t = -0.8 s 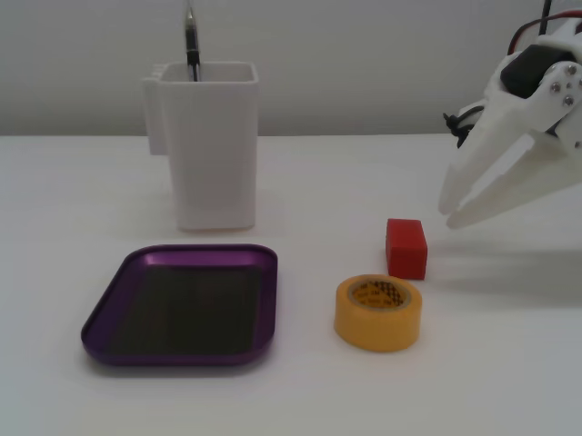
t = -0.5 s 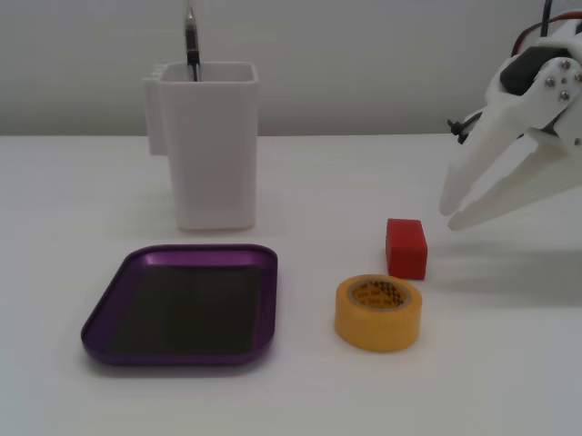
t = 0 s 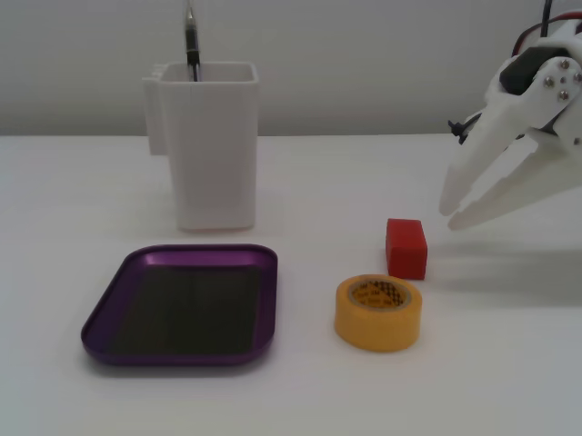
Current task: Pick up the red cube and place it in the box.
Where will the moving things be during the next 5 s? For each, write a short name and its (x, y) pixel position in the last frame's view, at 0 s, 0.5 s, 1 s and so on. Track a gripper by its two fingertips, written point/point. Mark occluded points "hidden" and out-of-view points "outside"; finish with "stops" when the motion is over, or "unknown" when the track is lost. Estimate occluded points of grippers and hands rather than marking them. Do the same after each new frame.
red block: (406, 249) (406, 249) (406, 249) (406, 249) (419, 249) (402, 192) (355, 146) (245, 199) (234, 235) (236, 249) (219, 269)
white robot gripper: (445, 213)/(452, 227) (420, 163)/(433, 181) (362, 183)/(430, 205) (362, 223)/(445, 238) (389, 250)/(444, 250) (366, 192)/(428, 194) (311, 142)/(385, 149) (211, 197)/(270, 208) (209, 228)/(258, 245) (209, 242)/(259, 259) (201, 242)/(255, 261)

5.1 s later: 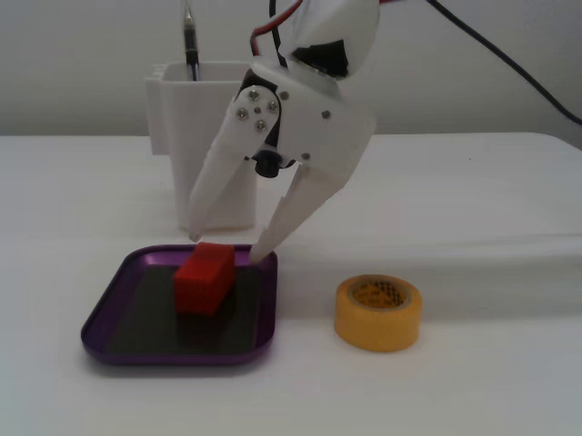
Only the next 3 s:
white robot gripper: (195, 239)/(254, 261) (214, 96)/(281, 128) (369, 54)/(423, 105) (417, 164)/(463, 205) (450, 221)/(469, 239) (459, 229)/(470, 241) (460, 229)/(469, 241)

